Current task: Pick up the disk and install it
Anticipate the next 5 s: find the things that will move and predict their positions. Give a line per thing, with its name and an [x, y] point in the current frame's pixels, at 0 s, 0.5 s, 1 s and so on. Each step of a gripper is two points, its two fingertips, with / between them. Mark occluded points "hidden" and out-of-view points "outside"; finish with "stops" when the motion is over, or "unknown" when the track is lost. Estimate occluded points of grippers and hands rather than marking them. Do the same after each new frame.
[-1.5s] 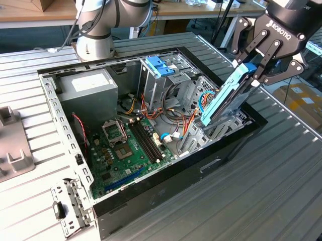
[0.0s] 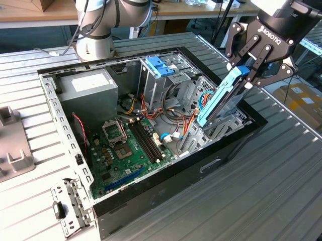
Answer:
hard disk in blue caddy: [230, 95] [230, 96] [229, 97] [228, 98] [228, 99] [227, 99] [226, 100] [211, 119] [208, 126] [205, 130] [205, 130]
gripper: [229, 82]/[238, 91] [228, 83]/[238, 93] [228, 84]/[237, 93] [227, 87]/[236, 96] [226, 88]/[235, 97] [226, 88]/[235, 98] [226, 88]/[235, 98] [225, 87]/[236, 99] stops

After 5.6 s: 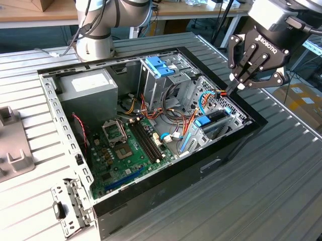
gripper: [231, 91]/[232, 91] [237, 89]/[237, 89] [238, 89]/[238, 89] [239, 89]/[239, 89] [241, 89]/[241, 89] [242, 89]/[242, 89] [243, 90]/[243, 90] [245, 90]/[245, 90] [246, 90]/[246, 90] [248, 90]/[248, 90] [249, 90]/[249, 91]

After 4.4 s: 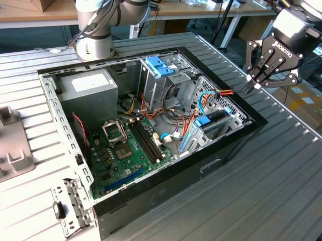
gripper: [247, 90]/[247, 90] [249, 90]/[249, 90] [250, 91]/[250, 91] [252, 90]/[252, 90] stops

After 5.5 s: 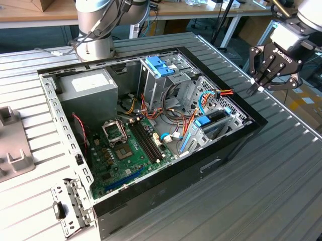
gripper: [252, 92]/[252, 92] [251, 93]/[251, 93] [250, 93]/[251, 93] [250, 94]/[250, 94] [248, 95]/[248, 95] [246, 94]/[246, 95] [242, 93]/[242, 93] [240, 92]/[240, 92] [240, 92]/[240, 92] [238, 90]/[242, 94] [237, 89]/[243, 95]

